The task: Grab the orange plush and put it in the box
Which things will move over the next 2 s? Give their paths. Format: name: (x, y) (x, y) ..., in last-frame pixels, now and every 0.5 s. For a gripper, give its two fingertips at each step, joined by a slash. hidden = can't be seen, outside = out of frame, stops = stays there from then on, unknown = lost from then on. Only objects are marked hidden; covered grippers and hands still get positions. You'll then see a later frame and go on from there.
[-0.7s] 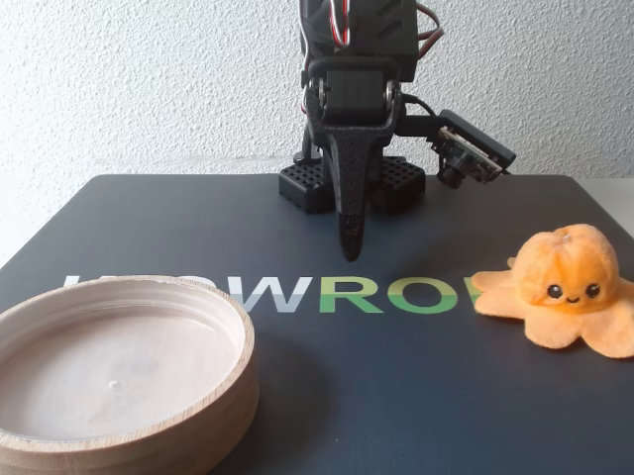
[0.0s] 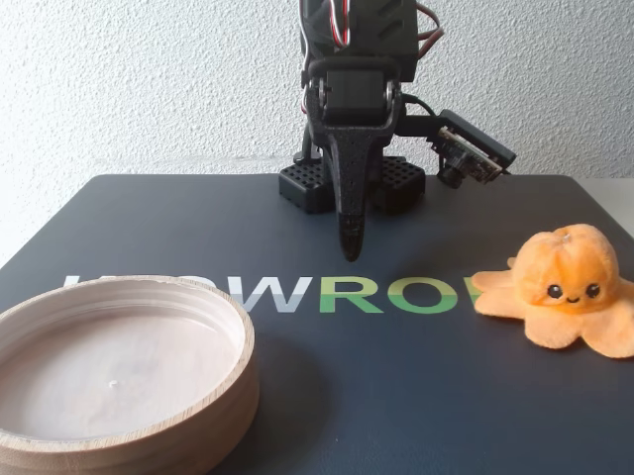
orange octopus plush: (566, 291) (566, 291) (547, 282) (399, 268) (102, 349)
black robot gripper: (351, 261)/(351, 251) (505, 272)/(477, 250) (601, 272)/(558, 244) (408, 221)/(405, 219) (86, 157)/(125, 203)

